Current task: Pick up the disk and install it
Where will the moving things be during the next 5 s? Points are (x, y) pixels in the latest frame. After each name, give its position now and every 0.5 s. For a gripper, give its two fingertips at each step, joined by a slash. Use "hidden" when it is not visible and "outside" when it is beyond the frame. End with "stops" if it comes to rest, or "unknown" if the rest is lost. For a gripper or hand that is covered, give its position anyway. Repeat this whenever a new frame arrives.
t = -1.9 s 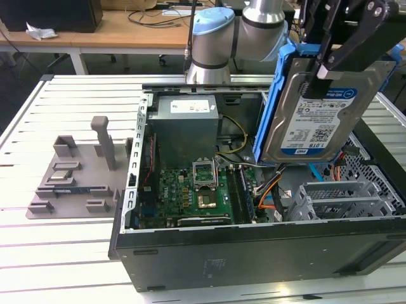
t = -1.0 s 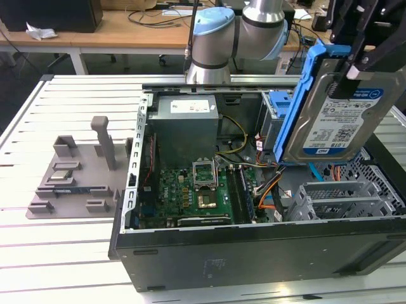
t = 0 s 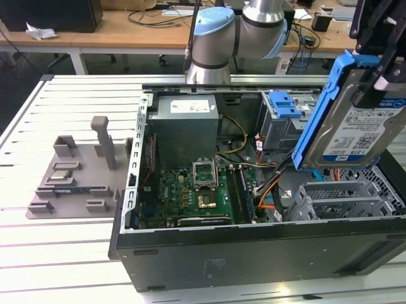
hard disk in blue caddy: (367, 114) (372, 115) (379, 121) (387, 130) (387, 135) (380, 145) (371, 156) (369, 158) (369, 159) (368, 162) (365, 167)
gripper: (353, 94)/(364, 109) (358, 94)/(369, 111) (370, 102)/(382, 119) (373, 109)/(384, 126) (374, 110)/(385, 127) (364, 133)/(374, 149) (361, 137)/(371, 154) (356, 140)/(366, 157) (359, 143)/(369, 159) (357, 145)/(367, 161) (353, 151)/(362, 167)

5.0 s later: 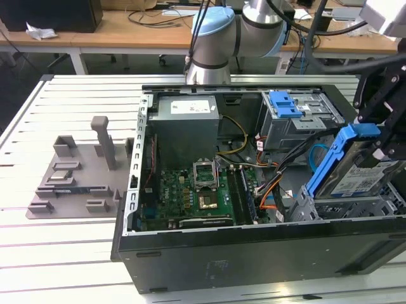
hard disk in blue caddy: (365, 167) (360, 173) (356, 179) (354, 181) (352, 183) (351, 185) (350, 187) (348, 189) (344, 194) (339, 199) (335, 204)
gripper: (353, 151)/(362, 167) (348, 157)/(357, 173) (344, 163)/(352, 179) (341, 166)/(349, 183) (340, 168)/(348, 184) (339, 168)/(348, 185) (339, 166)/(349, 187) (340, 164)/(350, 185) (344, 156)/(355, 176) (343, 151)/(353, 170) (346, 159)/(346, 161)

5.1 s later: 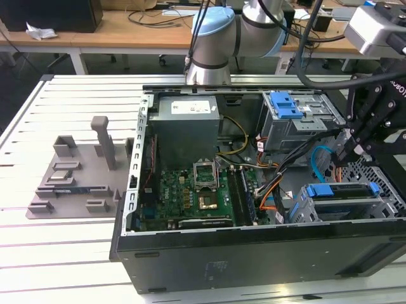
gripper: (346, 160)/(346, 161) (345, 161)/(345, 161) (345, 161)/(345, 161) (352, 160)/(353, 160) (363, 158)/(363, 158) (375, 158)/(375, 158) (363, 149)/(363, 149) (356, 148)/(357, 148) (356, 148)/(357, 148) (352, 142)/(360, 154) (351, 143)/(359, 155)

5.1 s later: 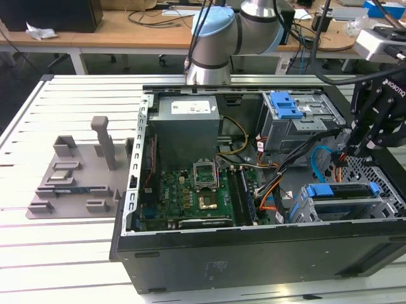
black power connector with red and orange wires: (349, 154) (349, 154) (349, 154) (350, 155) (352, 161) (354, 171) (357, 181) (355, 181) stops
gripper: (351, 145)/(360, 157) (350, 149)/(358, 160) (351, 151)/(357, 159) (353, 153)/(355, 156) (351, 157)/(353, 160) (357, 171)/(360, 174) (360, 179)/(363, 183) (358, 181)/(361, 184) stops

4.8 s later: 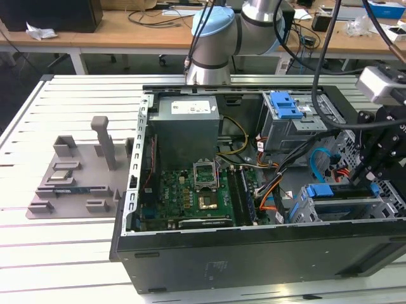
gripper: (356, 182)/(358, 185) (355, 183)/(357, 186) (355, 183)/(357, 187) (354, 181)/(358, 188) (360, 172)/(365, 180) (369, 167)/(369, 168) (371, 164)/(372, 164) (372, 164)/(372, 164) (372, 164)/(372, 164) (371, 162)/(373, 166) (367, 158)/(377, 170)

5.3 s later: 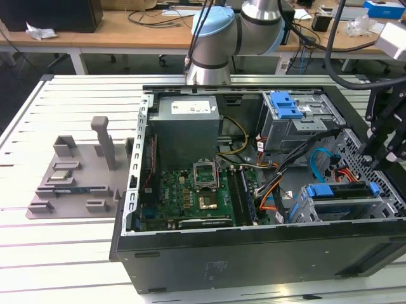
gripper: (367, 157)/(377, 170) (364, 152)/(373, 165) (357, 147)/(366, 159) (345, 147)/(354, 159) (335, 149)/(343, 162) (331, 152)/(340, 165) (331, 153)/(340, 165) (333, 156)/(337, 162) stops

